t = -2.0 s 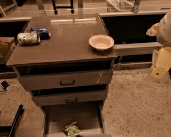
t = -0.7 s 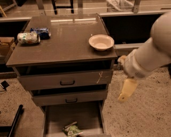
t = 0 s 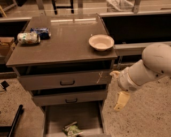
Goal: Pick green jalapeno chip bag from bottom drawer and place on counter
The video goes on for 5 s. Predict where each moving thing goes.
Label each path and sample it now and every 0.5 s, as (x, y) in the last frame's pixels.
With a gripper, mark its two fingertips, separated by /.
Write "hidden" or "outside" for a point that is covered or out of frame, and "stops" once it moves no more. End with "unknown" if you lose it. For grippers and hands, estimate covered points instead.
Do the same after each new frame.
robot gripper: (110, 74)/(115, 111) (104, 80)/(109, 115) (97, 88)/(103, 121) (90, 96)/(97, 128) (86, 99)/(94, 130) (83, 100)/(91, 129) (79, 103)/(84, 129) (75, 107)/(82, 132) (73, 109)/(81, 134) (72, 113)/(80, 136) (72, 121)/(79, 136)

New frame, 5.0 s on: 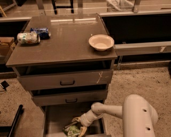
green jalapeno chip bag: (72, 130) (72, 130) (71, 131) (71, 128) (70, 121) (69, 113) (69, 95) (69, 83) (68, 71) (72, 54) (77, 40)
robot gripper: (72, 121)/(79, 136) (72, 125)/(77, 136) (72, 127)/(75, 133) (73, 123)/(74, 128) (73, 115)/(75, 120) (71, 106)/(73, 112) (71, 88)/(73, 93) (71, 75)/(73, 82) (70, 63)/(72, 70) (74, 43)/(76, 52) (77, 25)/(78, 34)

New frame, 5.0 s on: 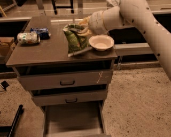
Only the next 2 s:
green jalapeno chip bag: (77, 40) (74, 26) (75, 22) (76, 25) (79, 32)
robot gripper: (77, 25)/(78, 34) (75, 13)/(75, 21) (76, 11)/(76, 19) (75, 10)/(76, 21) (75, 5)/(76, 27)

